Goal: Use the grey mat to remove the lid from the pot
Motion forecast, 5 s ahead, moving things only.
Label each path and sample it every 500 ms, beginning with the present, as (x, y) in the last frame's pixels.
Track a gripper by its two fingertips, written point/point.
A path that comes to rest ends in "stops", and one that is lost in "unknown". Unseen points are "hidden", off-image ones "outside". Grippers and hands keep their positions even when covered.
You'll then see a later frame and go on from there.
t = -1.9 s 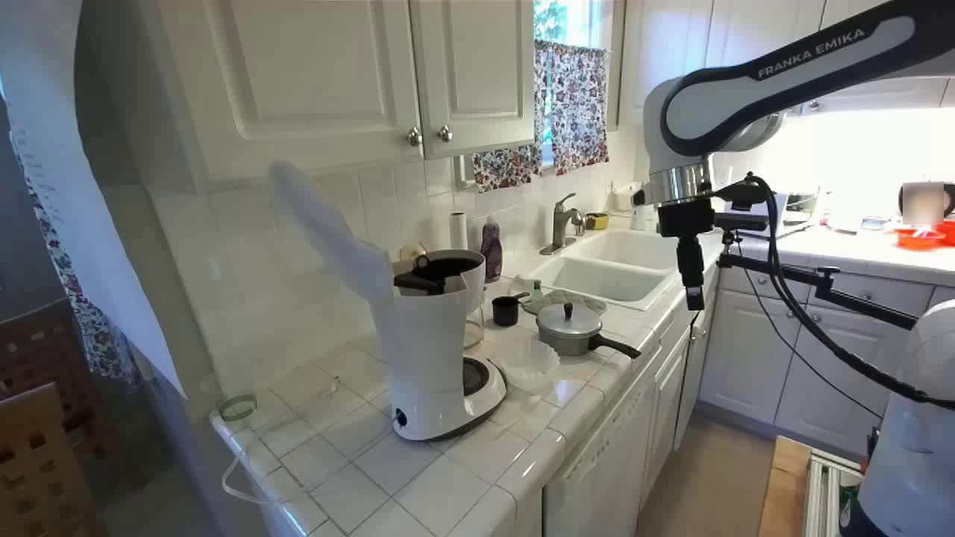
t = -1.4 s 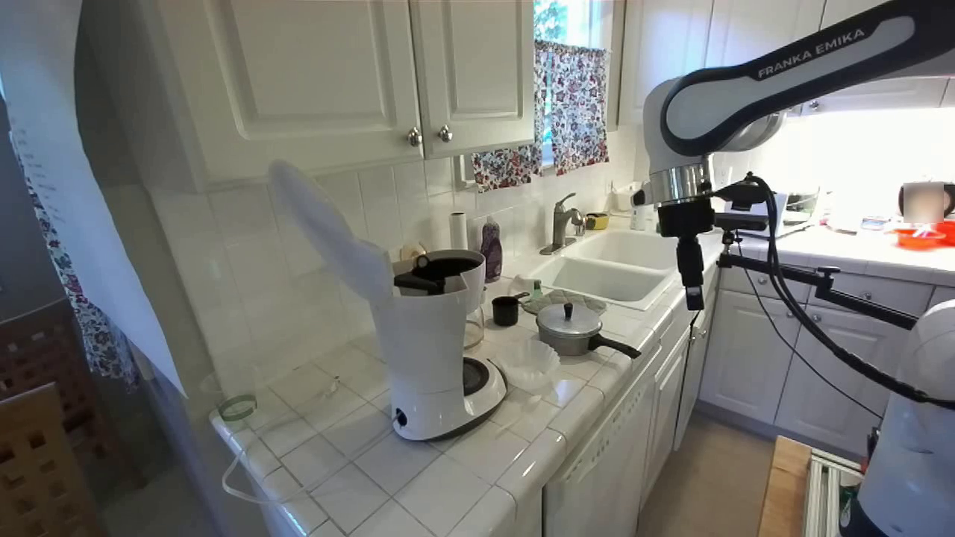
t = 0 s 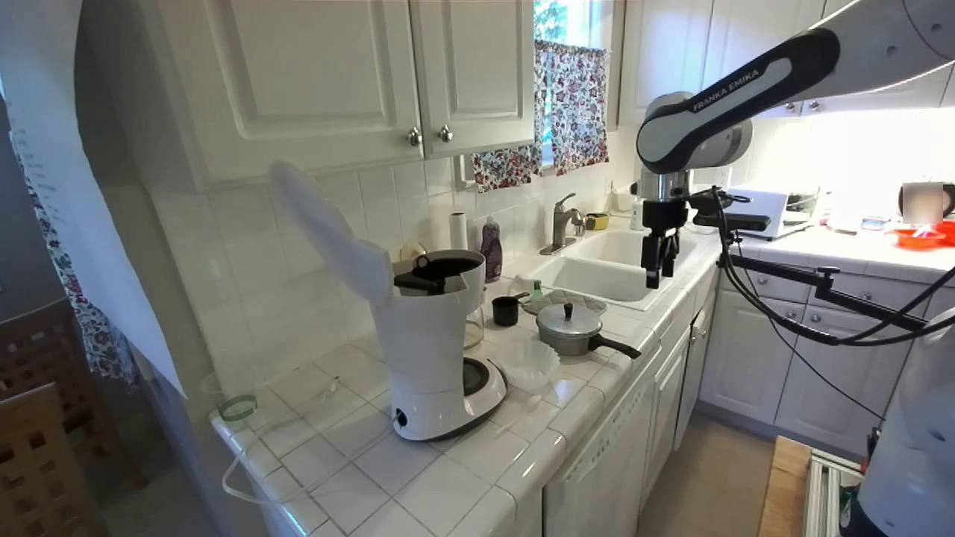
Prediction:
gripper: (667, 276)/(653, 287) (670, 267)/(647, 275) (655, 262)/(631, 271) (643, 265)/(618, 272) (644, 266)/(619, 273) (643, 266)/(618, 273) (634, 269)/(610, 276) (620, 275)/(598, 282) (611, 279)/(590, 286) (600, 287)/(580, 293) (595, 287)/(576, 293)

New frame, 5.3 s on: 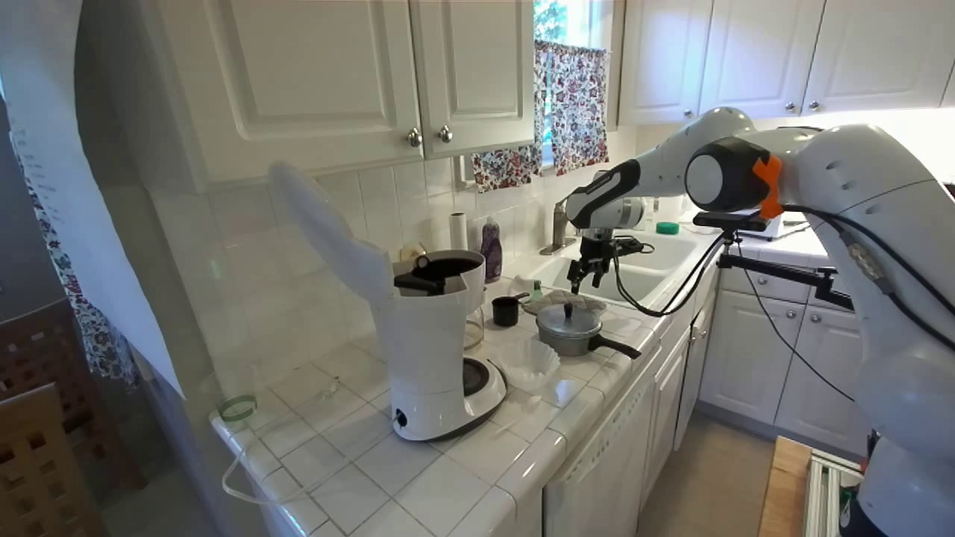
gripper: (596, 287)/(576, 293) (595, 287)/(576, 293) (594, 287)/(575, 294) (592, 291)/(572, 298) (587, 295)/(568, 301) (583, 299)/(564, 306) (577, 303)/(563, 310) (571, 304)/(567, 307) stops

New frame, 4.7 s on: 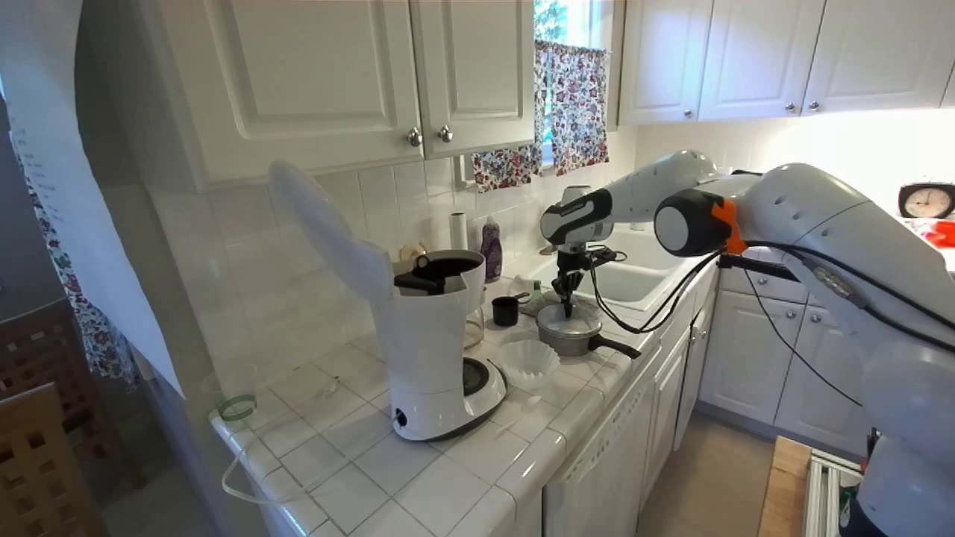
grey mat: (563, 304) (563, 304) (563, 300) (563, 290) (563, 280) (565, 276) (572, 276) (578, 276) (578, 269) (575, 266) (564, 265)
gripper: (567, 304)/(566, 305) (568, 303)/(568, 303) (570, 294)/(570, 294) (568, 280)/(567, 280) (565, 269)/(565, 269) (563, 263)/(563, 263) (573, 263)/(572, 263) (579, 263)/(579, 263) (578, 256)/(578, 257) (575, 252)/(575, 252) (565, 253)/(565, 253)

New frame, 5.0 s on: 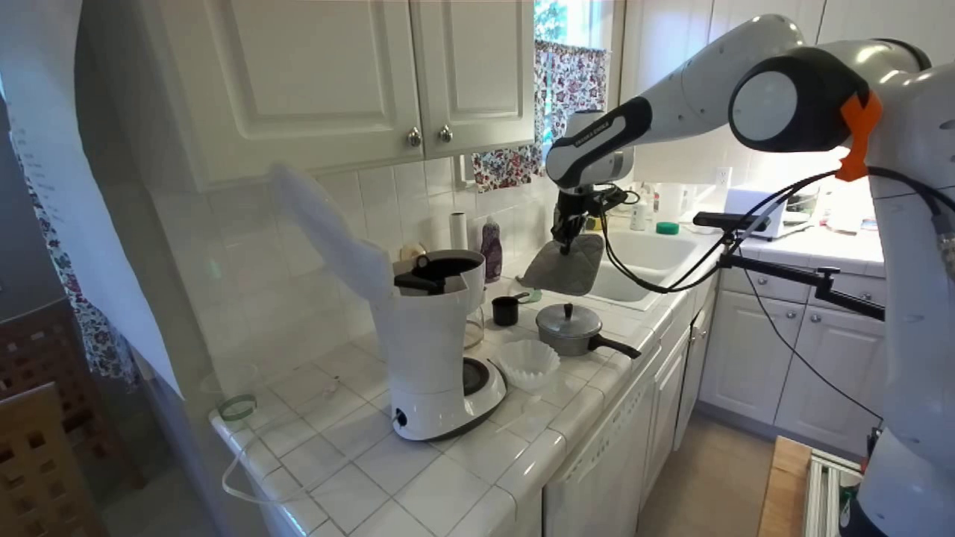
grey mat: (564, 265) (557, 272) (558, 283) (564, 292) (567, 295) (573, 297) (571, 299) (568, 302) stops
gripper: (565, 253)/(565, 253) (558, 258)/(558, 258) (558, 270)/(558, 270) (562, 280)/(562, 280) (566, 283)/(566, 283) (572, 284)/(572, 285) (570, 286)/(570, 286) (566, 287)/(566, 287) stops

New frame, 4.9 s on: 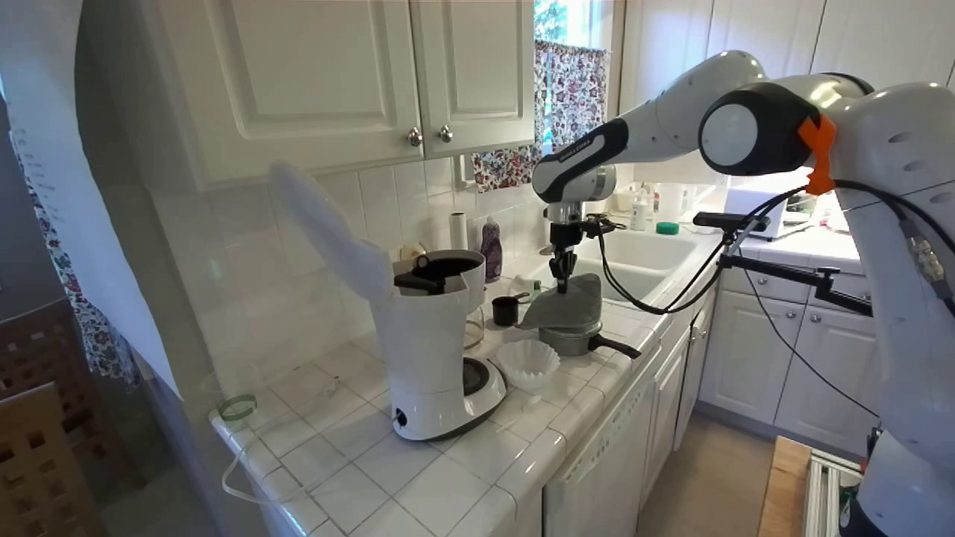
gripper: (563, 292)/(563, 292) (563, 294)/(561, 295) (566, 290)/(558, 295) (567, 288)/(555, 296) (568, 291)/(557, 300) (568, 295)/(557, 304) (567, 298)/(557, 308) (570, 301)/(559, 312) (571, 305)/(562, 315) stops

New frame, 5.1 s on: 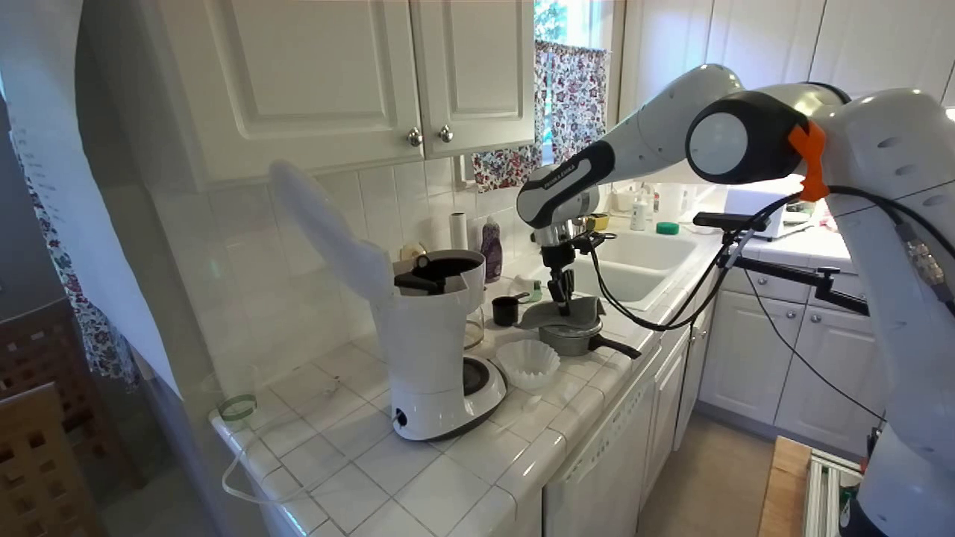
grey mat: (561, 312) (564, 306) (570, 295) (577, 283) (589, 277) (597, 276) (595, 283) (593, 290) (591, 295) stops
metal pot lid with black knob: (569, 319) (570, 315) (576, 304) (583, 293) (595, 288) (603, 287) (601, 293) (599, 299) (597, 304) stops
gripper: (570, 311)/(567, 314) (570, 305)/(567, 309) (574, 293)/(570, 296) (585, 281)/(581, 284) (598, 275)/(593, 278) (607, 275)/(602, 278) (611, 277)/(607, 280) (605, 286)/(601, 289) (601, 293)/(597, 296) stops

